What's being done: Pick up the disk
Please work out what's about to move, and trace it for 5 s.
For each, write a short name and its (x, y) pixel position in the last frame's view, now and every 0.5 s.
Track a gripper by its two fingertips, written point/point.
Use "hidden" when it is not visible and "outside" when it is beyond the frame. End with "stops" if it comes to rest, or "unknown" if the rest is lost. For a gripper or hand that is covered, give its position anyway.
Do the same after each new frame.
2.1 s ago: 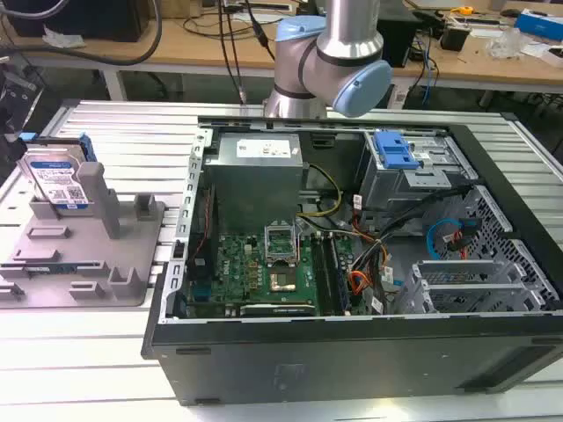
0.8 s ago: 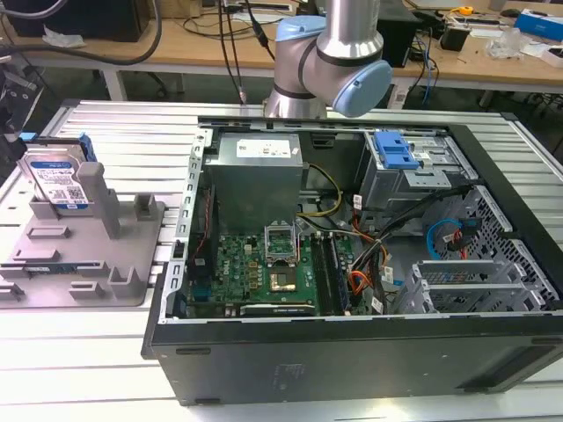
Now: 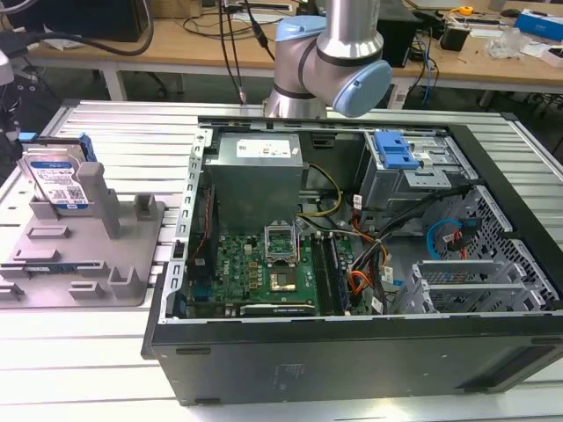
robot gripper: (19, 159)/(0, 180) (19, 159)/(0, 180) (19, 159)/(0, 180) (19, 159)/(0, 179) (24, 156)/(0, 177) (31, 150)/(0, 174) stops

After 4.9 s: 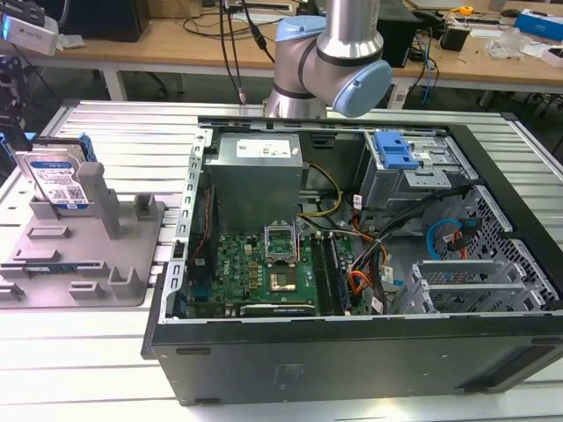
robot gripper: (28, 150)/(4, 173) (29, 148)/(7, 170) (30, 146)/(10, 167) (31, 136)/(18, 155) (29, 127)/(21, 144) (27, 120)/(19, 136) (24, 114)/(16, 130) (19, 113)/(11, 129) (14, 113)/(5, 127) stops

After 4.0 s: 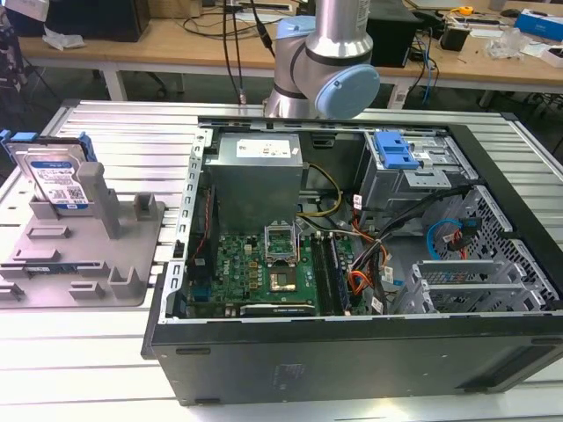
robot gripper: (14, 113)/(5, 127) (14, 114)/(6, 129) (15, 116)/(6, 131) (15, 118)/(6, 133) (15, 120)/(6, 134) (17, 122)/(8, 137) (19, 125)/(10, 139) (21, 127)/(12, 141) (22, 129)/(14, 143) (23, 131)/(14, 145) (24, 134)/(15, 147)

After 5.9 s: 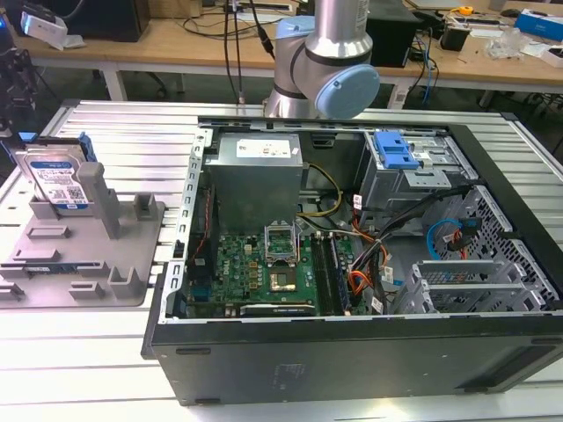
robot gripper: (26, 138)/(18, 151) (27, 141)/(20, 153) (27, 143)/(22, 156) (28, 146)/(24, 158) (30, 147)/(25, 160) (31, 149)/(27, 161) (32, 150)/(29, 162) stops

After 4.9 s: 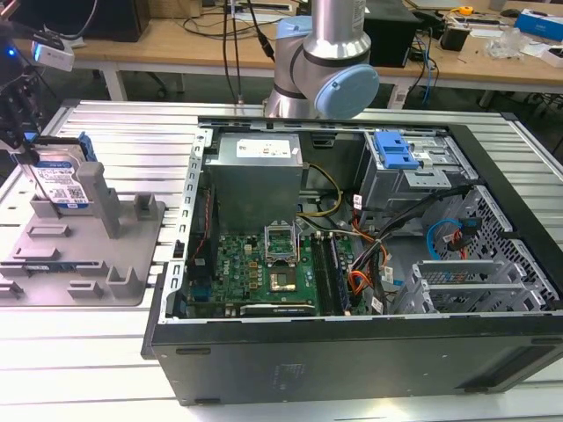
hard disk in blue caddy: (60, 175) (59, 172) (56, 167) (52, 157) (47, 144) (38, 123) (27, 100) (15, 74) (5, 55) (2, 47) (1, 44)
robot gripper: (34, 153)/(32, 164) (33, 150)/(30, 161) (29, 143)/(26, 155) (23, 131)/(20, 143) (14, 116)/(11, 127) (1, 92)/(0, 102) outside outside outside outside outside

